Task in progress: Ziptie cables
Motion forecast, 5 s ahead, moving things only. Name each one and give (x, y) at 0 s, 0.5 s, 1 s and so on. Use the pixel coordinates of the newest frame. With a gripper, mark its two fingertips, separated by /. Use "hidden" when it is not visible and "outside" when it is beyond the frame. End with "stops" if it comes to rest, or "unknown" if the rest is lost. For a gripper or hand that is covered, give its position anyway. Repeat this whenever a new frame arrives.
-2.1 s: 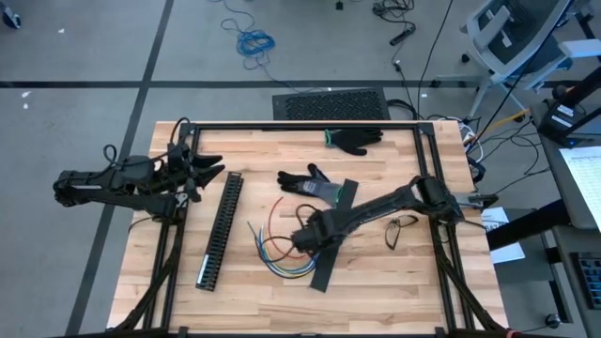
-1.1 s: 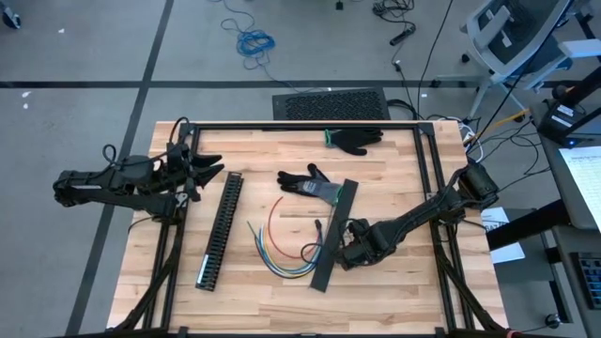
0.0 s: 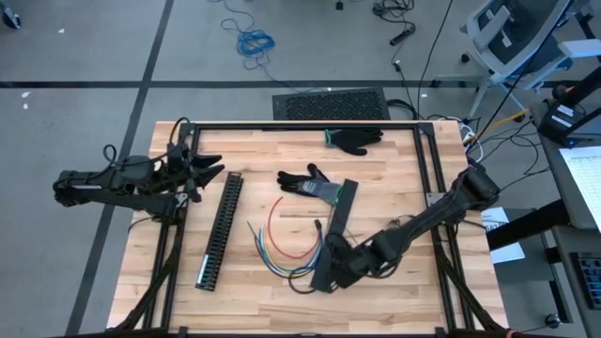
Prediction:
multicolored cable bundle: (285, 253) (285, 253) (285, 253) (285, 253) (285, 248) (284, 243) (294, 256) (312, 281) (279, 273) (267, 241) (271, 215)
black zip tie with loop: (350, 239) (350, 239) (350, 239) (350, 239) (350, 239) (350, 239) (350, 243) (349, 248) (331, 250) (331, 243) (331, 243)
thin black zip tie: (323, 240) (323, 240) (323, 240) (323, 240) (323, 240) (323, 240) (321, 241) (317, 241) (285, 238) (272, 218) (275, 208)
flat black duct cover: (334, 235) (334, 235) (334, 235) (334, 235) (334, 235) (334, 235) (329, 243) (320, 256) (285, 253) (276, 232) (280, 223)
grey and black glove: (311, 185) (311, 185) (311, 185) (311, 185) (311, 185) (311, 185) (311, 185) (311, 185) (292, 174) (280, 154) (280, 151)
robot's right gripper: (328, 276)/(328, 276) (315, 248)/(316, 248) (312, 223)/(322, 220) (310, 229)/(320, 225) (315, 231)/(317, 230) (301, 204)/(302, 203) (346, 232)/(347, 231) (334, 269)/(335, 268) (301, 252)/(302, 252) (289, 206)/(290, 206) (281, 166)/(281, 166)

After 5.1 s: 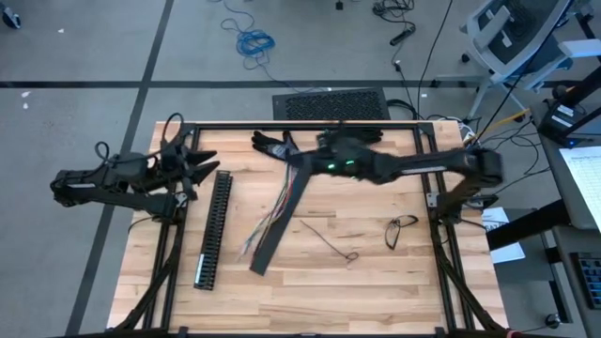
multicolored cable bundle: (271, 210) (349, 184) (355, 201) (322, 200) (290, 200) (257, 199) (269, 212) (272, 222) (273, 228) stops
flat black duct cover: (281, 222) (281, 222) (281, 222) (281, 222) (281, 222) (281, 222) (274, 240) (271, 251) (269, 256) stops
robot's left gripper: (221, 154)/(224, 163) (224, 151)/(227, 160) (281, 184)/(282, 193) (303, 218)/(298, 226) (224, 170)/(210, 181) (243, 178)/(232, 189) (278, 192)/(273, 202) (282, 201)/(276, 211) (280, 206)/(273, 216) (278, 205)/(271, 214) (279, 192)/(274, 202)
robot's right gripper: (286, 158)/(286, 158) (367, 137)/(368, 137) (365, 149)/(366, 149) (352, 135)/(353, 135) (286, 109)/(286, 109) (286, 155)/(287, 155) (306, 185)/(307, 185) (306, 212)/(312, 212) (331, 231)/(339, 221) (338, 206)/(333, 193) (330, 221)/(321, 211)

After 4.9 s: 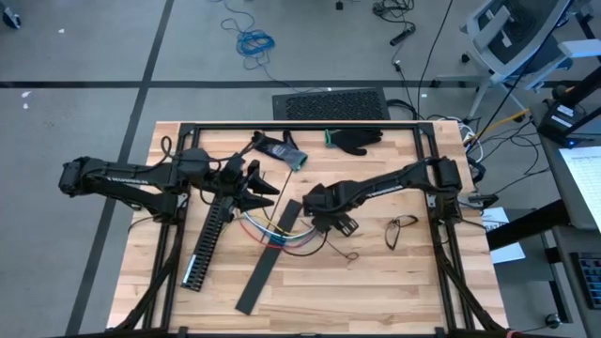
robot's left gripper: (278, 193)/(274, 202) (279, 190)/(275, 200) (280, 188)/(276, 197) (280, 188)/(276, 197) (279, 191)/(275, 201) (277, 201)/(273, 210) (277, 201)/(273, 211) (277, 202)/(273, 211) (277, 202)/(273, 212) (280, 204)/(277, 214) (282, 205)/(279, 215)
robot's right gripper: (332, 220)/(323, 210) (326, 220)/(317, 210) (322, 228)/(313, 218) (318, 225)/(318, 224) (309, 219)/(309, 218) (304, 236)/(304, 236) (311, 249)/(312, 246) (310, 250)/(313, 241) (329, 227)/(331, 216) (347, 243)/(352, 235) (353, 243)/(362, 237)

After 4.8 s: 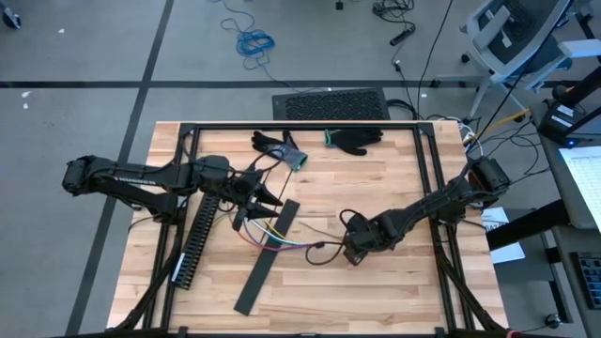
black zip tie with loop: (332, 238) (332, 238) (332, 238) (332, 238) (333, 236) (336, 230) (335, 218) (337, 210) (345, 211) (342, 203) (338, 196)
robot's left gripper: (282, 205)/(279, 215) (282, 205)/(279, 215) (282, 205)/(279, 214) (283, 203)/(280, 212) (283, 203)/(280, 212) (282, 203)/(280, 212) (280, 199)/(277, 208) (284, 208)/(281, 217) (297, 232)/(295, 240) (303, 239)/(301, 249) (305, 236)/(304, 246)
robot's right gripper: (355, 247)/(363, 240) (356, 241)/(365, 236) (353, 249)/(362, 244) (349, 240)/(354, 236) (350, 242)/(355, 238) (356, 240)/(356, 240) (346, 232)/(346, 232) (340, 221)/(340, 221) (352, 230)/(352, 230) (348, 212)/(348, 212) (347, 208)/(347, 208)

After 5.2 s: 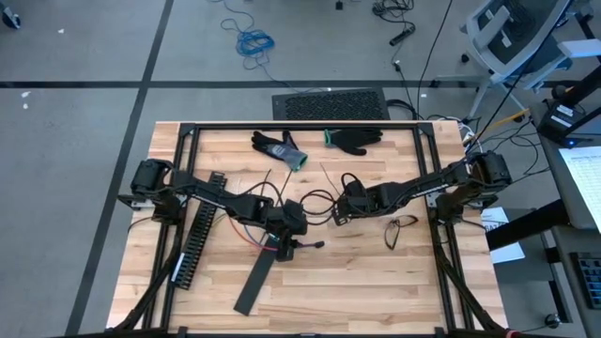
black zip tie with loop: (337, 192) (336, 190) (337, 194) (332, 202) (316, 211) (309, 214) stops
robot's left gripper: (304, 236)/(303, 247) (304, 239)/(304, 249) (300, 236)/(301, 238) (297, 237)/(297, 238) (291, 241)/(291, 242) (289, 243)/(290, 244) (295, 241)/(295, 243) (299, 245)/(299, 246) (302, 251)/(303, 252) (304, 245)/(304, 246) (303, 251)/(303, 252)
robot's right gripper: (347, 207)/(347, 207) (346, 204)/(346, 204) (343, 206)/(343, 206) (323, 211)/(323, 211) (319, 223)/(319, 223) (311, 222)/(318, 221) (331, 173)/(340, 172) (344, 163)/(353, 161) stops

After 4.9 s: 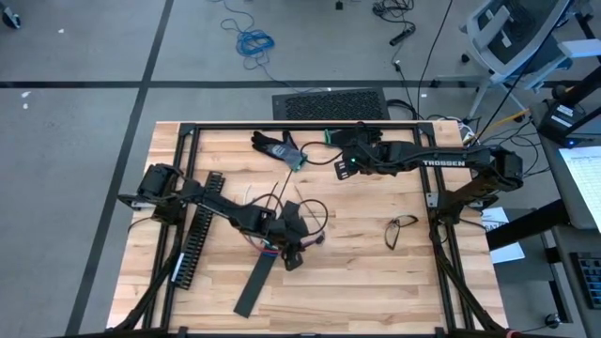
robot's right gripper: (346, 163)/(355, 160) (346, 163)/(355, 160) (346, 163)/(355, 160) (348, 189)/(356, 185) (319, 222)/(325, 221) (311, 226)/(317, 224) (313, 223)/(319, 221) (314, 197)/(320, 195) (308, 215)/(314, 214) (314, 230)/(319, 228) (314, 210)/(317, 208)

